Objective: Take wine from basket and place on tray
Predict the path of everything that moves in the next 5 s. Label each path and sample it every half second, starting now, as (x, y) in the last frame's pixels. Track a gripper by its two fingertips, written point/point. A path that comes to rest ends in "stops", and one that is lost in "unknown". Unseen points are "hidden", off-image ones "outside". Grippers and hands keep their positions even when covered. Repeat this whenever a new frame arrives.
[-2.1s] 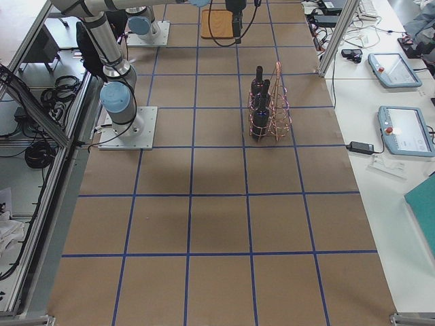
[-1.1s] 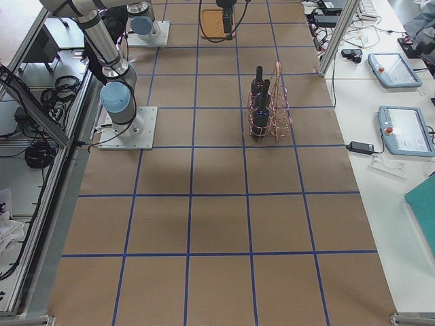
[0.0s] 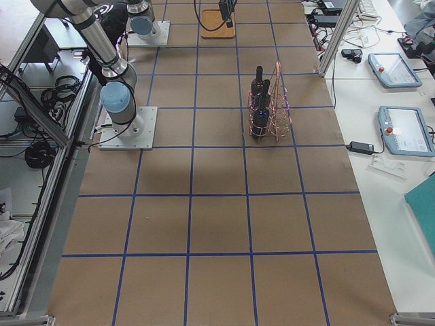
robot's right gripper: (233, 14)/(231, 28) (235, 15)/(233, 29) (237, 18)/(235, 31) (237, 18)/(235, 31) (238, 22)/(237, 35) (230, 27)/(229, 41) (231, 34)/(230, 48) (244, 55)/(244, 69) (262, 71)/(262, 86) (267, 73)/(268, 87) (269, 77)/(270, 90)

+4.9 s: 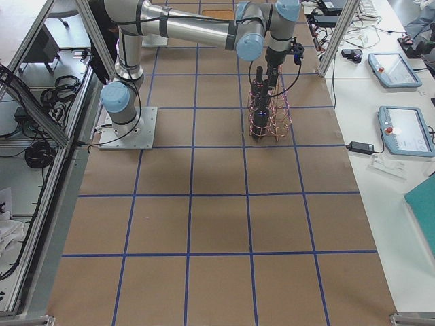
dark wine bottle: (263, 107) (263, 107) (263, 107) (263, 101) (263, 90) (256, 78) (232, 62) (223, 52) (224, 45) (225, 41) (224, 41)
robot's right gripper: (269, 76)/(270, 90) (269, 78)/(269, 91) (268, 81)/(268, 91) (266, 83)/(266, 92) (267, 82)/(267, 87) (260, 47)/(260, 53) (229, 33)/(228, 37) (222, 23)/(222, 27) stops

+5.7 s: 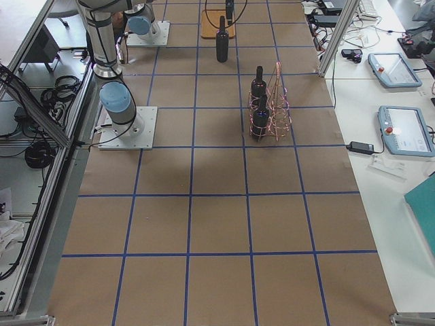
robot's left gripper: outside outside outside outside/(223, 1) (234, 1)/(230, 10) (233, 16)/(229, 23) (229, 21)/(224, 29) (226, 23)/(222, 29) stops
robot's right gripper: (232, 15)/(231, 26) (238, 25)/(238, 37) (233, 33)/(233, 45) (236, 34)/(235, 47) stops

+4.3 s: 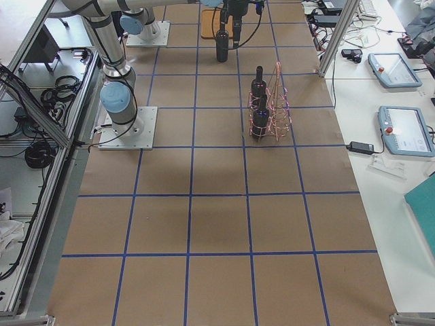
dark wine bottle: (222, 42) (222, 42) (223, 40) (224, 31) (224, 18) (223, 13) (221, 8) (220, 7) (219, 9) stops
robot's left gripper: (226, 24)/(223, 28) (225, 24)/(222, 28) (225, 24)/(223, 27) (227, 13)/(226, 16) outside outside outside outside outside outside outside

